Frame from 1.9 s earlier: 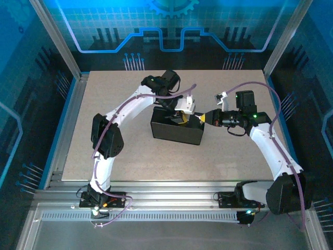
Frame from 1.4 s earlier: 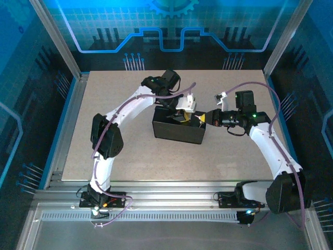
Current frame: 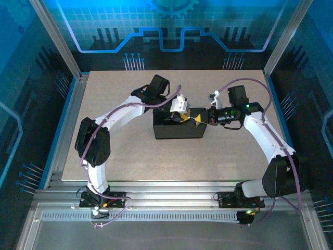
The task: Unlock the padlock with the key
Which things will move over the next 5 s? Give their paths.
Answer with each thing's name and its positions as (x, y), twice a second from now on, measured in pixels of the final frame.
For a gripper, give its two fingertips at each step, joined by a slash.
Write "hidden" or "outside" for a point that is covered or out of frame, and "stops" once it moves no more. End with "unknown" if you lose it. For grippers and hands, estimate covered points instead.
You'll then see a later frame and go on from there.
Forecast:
black metal box with painted lid: (180, 123) (179, 124) (178, 124) (177, 125) (176, 125) (176, 125) (176, 125) (176, 125) (175, 124) (174, 126) (171, 128)
small silver padlock: (189, 117) (188, 118) (188, 118) (187, 117) (186, 117) (186, 118) (186, 118) (186, 119) (185, 119) (184, 118) (180, 122)
bunch of small keys: (196, 122) (197, 124) (196, 123) (196, 123) (195, 123) (193, 123) (192, 124) (191, 124) (190, 123) (189, 124) (185, 126)
robot's left gripper: (189, 113)/(188, 118) (188, 114)/(187, 119) (188, 114)/(187, 119) (187, 114)/(186, 119) (186, 115)/(184, 120) (185, 115)/(184, 120) (185, 116)/(184, 121) (186, 117)/(184, 122) (185, 116)/(184, 121) (183, 116)/(182, 121) (180, 118)/(178, 123)
robot's right gripper: (198, 120)/(198, 120) (197, 120)/(197, 120) (197, 120)/(197, 120) (195, 120)/(196, 120) (194, 118)/(194, 118) (193, 119)/(193, 119) (193, 120)/(193, 120) (190, 119)/(190, 119) (188, 118)/(190, 120) (195, 112)/(200, 111) (189, 120)/(191, 115)

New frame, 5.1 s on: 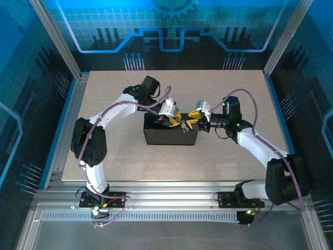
bunch of small keys: (184, 126) (184, 126) (183, 126) (182, 126) (180, 121) (180, 118) (183, 123) (182, 124) (180, 125) stops
robot's right gripper: (187, 121)/(189, 116) (184, 121)/(185, 117) (184, 124)/(185, 120) (182, 123)/(183, 121) (181, 116)/(181, 116) (180, 112)/(181, 114) (190, 110)/(193, 111) (189, 118)/(190, 114) (184, 115)/(185, 111) (181, 124)/(181, 120) (179, 125)/(180, 119)

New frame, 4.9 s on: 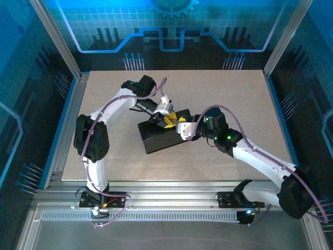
robot's right gripper: (180, 125)/(180, 120) (185, 125)/(185, 119) (185, 116)/(185, 111) (181, 123)/(181, 119) (179, 124)/(179, 120) (183, 124)/(184, 119) (183, 119)/(184, 115) (180, 120)/(180, 116) (180, 122)/(180, 118) (178, 125)/(178, 120) (176, 126)/(176, 122)

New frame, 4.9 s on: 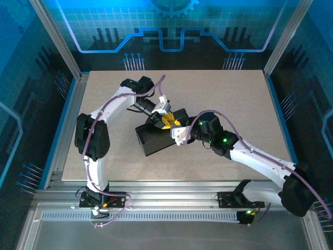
black metal box with painted lid: (163, 133) (163, 132) (164, 131) (164, 130) (164, 130) (164, 130) (164, 130) (165, 131) (173, 129) (180, 126) (188, 123)
small silver padlock: (171, 126) (172, 125) (173, 124) (174, 123) (174, 123) (174, 123) (174, 123) (176, 123) (184, 118) (189, 117) (193, 117)
bunch of small keys: hidden hidden hidden (177, 124) (177, 125) (177, 125) (176, 126) (180, 126) (187, 121) (191, 123) (195, 125)
robot's left gripper: (173, 122)/(171, 126) (173, 122)/(171, 126) (174, 121)/(172, 125) (174, 120)/(172, 124) (175, 119)/(173, 124) (175, 119)/(173, 124) (175, 119)/(173, 124) (177, 120)/(176, 125) (184, 116)/(184, 122) (189, 116)/(189, 121) (190, 115)/(190, 116)
robot's right gripper: (175, 126)/(176, 123) (176, 126)/(176, 122) (182, 128)/(183, 122) (178, 120)/(180, 117) (178, 121)/(180, 120) (178, 121)/(180, 120) (179, 121)/(179, 121) (181, 123)/(181, 123) (188, 119)/(188, 119) (192, 120)/(192, 120) (194, 119)/(194, 121)

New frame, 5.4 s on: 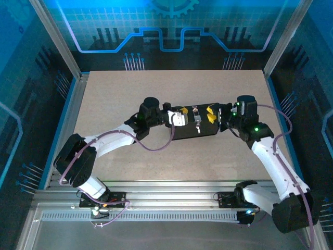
black metal box with painted lid: (194, 121) (194, 122) (194, 122) (194, 122) (196, 121) (197, 120) (196, 118) (197, 116) (198, 113) stops
small silver padlock: (197, 117) (197, 116) (197, 116) (198, 116) (200, 115) (201, 113) (199, 109) (199, 107) (199, 104) (198, 100) (204, 95)
bunch of small keys: (198, 127) (198, 127) (197, 126) (198, 125) (200, 124) (202, 122) (202, 117) (201, 115) (202, 111) (201, 106) (205, 102)
robot's left gripper: (187, 111)/(187, 111) (180, 107)/(180, 108) (175, 100)/(177, 104) (174, 102)/(176, 105) (173, 102)/(175, 105) (173, 102)/(175, 105) (176, 96)/(179, 99) (181, 99)/(185, 102) (188, 107)/(190, 109) (191, 110)/(193, 112) (180, 104)/(184, 106)
robot's right gripper: (208, 109)/(208, 114) (196, 106)/(205, 111) (195, 119)/(207, 116) (193, 118)/(205, 115) (196, 117)/(201, 117) (202, 112)/(204, 114) (201, 109)/(203, 111) (200, 107)/(202, 110) (201, 103)/(203, 106) (194, 97)/(196, 99) (196, 88)/(199, 91)

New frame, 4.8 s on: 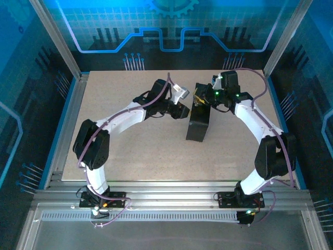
black metal box with painted lid: (199, 112) (199, 112) (199, 112) (199, 112) (199, 112) (199, 112) (198, 112) (188, 112) (172, 111) (168, 109) (170, 108)
small silver padlock: (197, 97) (214, 91) (225, 112) (234, 129) stops
bunch of small keys: (200, 103) (212, 99) (224, 120) (233, 135) stops
robot's left gripper: (187, 110)/(190, 112) (174, 96)/(179, 99) (168, 93)/(174, 95) (163, 90)/(171, 93) (162, 92)/(170, 94) (163, 95)/(171, 97) (163, 98)/(171, 101) (161, 98)/(169, 100) (145, 110)/(154, 111) (144, 109)/(153, 109) (148, 106)/(157, 106)
robot's right gripper: (195, 94)/(197, 96) (213, 87)/(216, 90) (235, 120)/(238, 123) (231, 123)/(240, 132) (209, 101)/(225, 109) (191, 108)/(209, 111) (190, 112)/(206, 113) (181, 111)/(191, 118) (171, 112)/(181, 120) (172, 111)/(182, 118) (179, 109)/(186, 119)

